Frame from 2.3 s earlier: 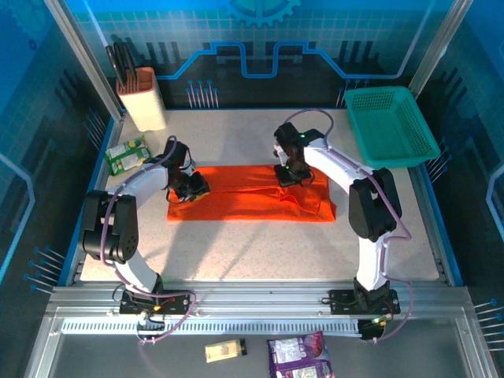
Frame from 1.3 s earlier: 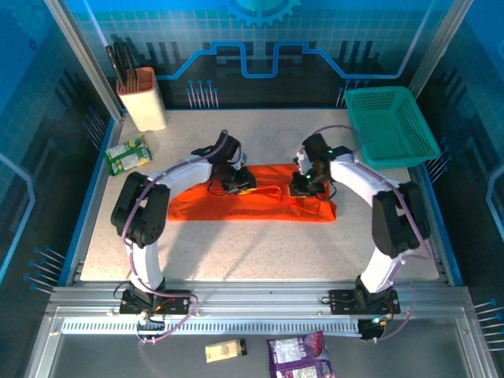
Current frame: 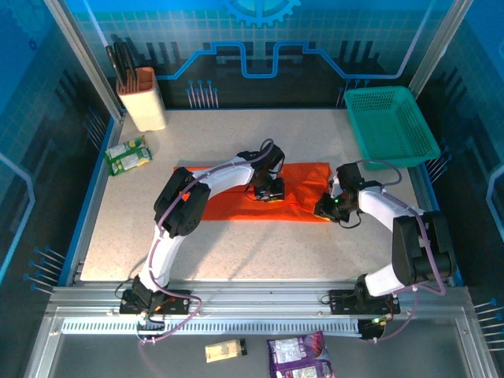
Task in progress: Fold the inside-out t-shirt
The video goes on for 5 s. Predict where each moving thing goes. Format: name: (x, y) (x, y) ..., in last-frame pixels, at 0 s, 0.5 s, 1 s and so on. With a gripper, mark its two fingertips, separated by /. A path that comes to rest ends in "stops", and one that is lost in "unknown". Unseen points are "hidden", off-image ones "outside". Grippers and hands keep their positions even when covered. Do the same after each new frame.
robot's left gripper: (278, 200)/(281, 200) (279, 200)/(279, 200) (278, 195)/(279, 195) (273, 203)/(274, 202) (265, 190)/(269, 188) (203, 185)/(205, 184) (188, 192)/(191, 191) stops
robot's right gripper: (316, 214)/(321, 216) (312, 211)/(317, 213) (317, 206)/(317, 206) (318, 214)/(318, 214) (317, 196)/(322, 199) (290, 184)/(296, 187) (303, 189)/(308, 194) (314, 179)/(322, 182) (314, 194)/(327, 195) stops

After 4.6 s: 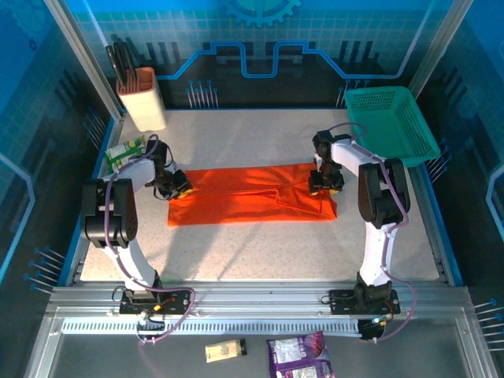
orange t-shirt: (252, 195) (252, 195) (265, 195) (278, 195) (273, 196) (262, 197) (252, 198) stops
robot's left gripper: (187, 193)/(190, 191) (187, 194)/(190, 191) (186, 194)/(189, 192) (187, 196)/(189, 194) (205, 200)/(205, 200) (205, 200)/(206, 200) (206, 201)/(206, 201) (206, 200)/(206, 200) (203, 198)/(205, 197) (213, 191)/(217, 189) (212, 186)/(216, 185)
robot's right gripper: (315, 194)/(330, 193) (315, 193)/(328, 193) (320, 193)/(322, 193) (343, 190)/(343, 190) (333, 179)/(334, 179) (283, 182)/(284, 182) (242, 188)/(242, 188) (225, 196)/(226, 196) (217, 184)/(227, 182) (248, 181)/(258, 181) (265, 190)/(275, 190)

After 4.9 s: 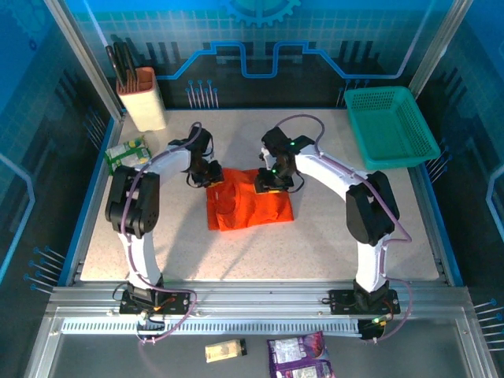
orange t-shirt: (249, 198) (244, 198) (244, 198) (244, 197) (246, 195) (253, 199) (250, 213) stops
robot's left gripper: (217, 184)/(220, 182) (208, 175)/(213, 173) (209, 224)/(216, 220) (214, 225)/(216, 224) (203, 220)/(203, 220) (201, 199)/(203, 199) (211, 181)/(215, 180) (223, 194)/(227, 194) (231, 241)/(232, 241) (229, 247)/(229, 247) (231, 235)/(232, 235)
robot's right gripper: (259, 192)/(270, 192) (267, 171)/(277, 171) (266, 172)/(276, 170) (270, 173)/(272, 172) (282, 174)/(282, 174) (297, 203)/(298, 203) (278, 234)/(284, 233) (278, 201)/(284, 202) (274, 199)/(275, 199) (278, 191)/(279, 191) (286, 213)/(292, 213)

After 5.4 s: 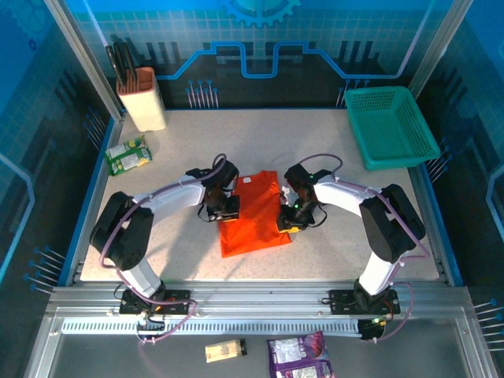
robot's left gripper: (234, 219)/(235, 219) (233, 220)/(233, 220) (233, 220)/(233, 220) (239, 207)/(240, 207) (262, 247)/(262, 247) (260, 253)/(260, 253) (260, 253)/(260, 253) (255, 250)/(258, 250) (241, 218)/(244, 218) (234, 216)/(237, 216) (233, 217)/(236, 217)
robot's right gripper: (281, 231)/(288, 231) (280, 233)/(281, 233) (287, 246)/(289, 246) (291, 227)/(298, 228) (288, 190)/(298, 192) (284, 186)/(284, 186) (278, 178)/(279, 178) (277, 180)/(283, 182) (285, 181)/(293, 182) (278, 186)/(287, 186) (277, 189)/(285, 187)

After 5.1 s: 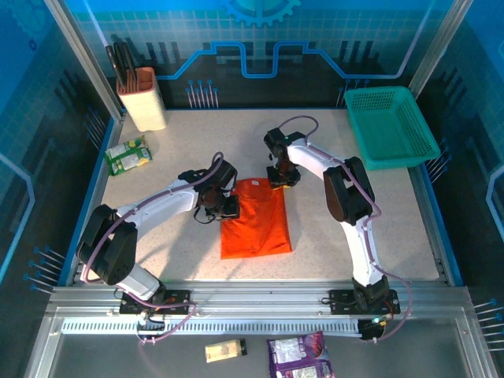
orange t-shirt: (254, 218) (254, 220) (254, 220) (254, 221) (255, 221) (257, 220) (262, 218) (267, 209) (267, 154) (259, 145) (254, 180)
robot's left gripper: (233, 217)/(236, 217) (230, 215)/(233, 215) (214, 187)/(223, 185) (219, 185)/(226, 184) (223, 190)/(230, 189) (226, 191)/(232, 191) (231, 191)/(232, 191) (235, 179)/(235, 179) (236, 127)/(236, 127) (233, 143)/(233, 143) (226, 191)/(226, 191)
robot's right gripper: (276, 189)/(283, 188) (277, 189)/(278, 189) (280, 191)/(281, 191) (283, 192)/(283, 192) (284, 193)/(285, 193) (284, 193)/(285, 193) (285, 193)/(285, 193) (290, 175)/(291, 175) (294, 124)/(294, 124) (289, 144)/(289, 144) (281, 203)/(282, 203)

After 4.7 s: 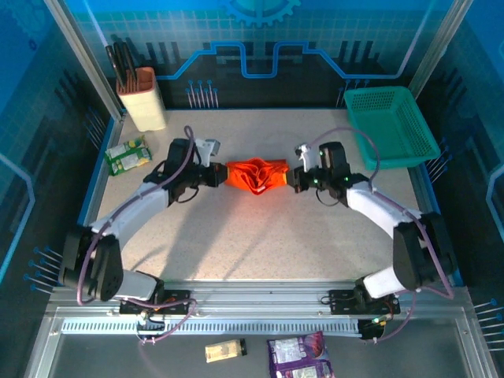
orange t-shirt: (256, 175) (252, 184) (248, 193) (249, 191) (254, 194) (258, 195) (261, 196) (257, 202) stops
robot's left gripper: (228, 171)/(229, 171) (224, 193)/(224, 193) (215, 185)/(215, 185) (224, 170)/(224, 170) (235, 175)/(235, 175) (242, 161)/(242, 161) (244, 174)/(244, 174) (222, 187)/(228, 186) (240, 199)/(242, 198) (236, 224)/(237, 224) (227, 196)/(233, 194)
robot's right gripper: (285, 176)/(285, 175) (280, 204)/(281, 204) (273, 184)/(273, 183) (278, 185)/(279, 185) (285, 196)/(286, 196) (291, 192)/(291, 192) (294, 201)/(294, 201) (285, 191)/(292, 191) (258, 189)/(262, 190) (253, 195)/(255, 196) (257, 181)/(260, 183)

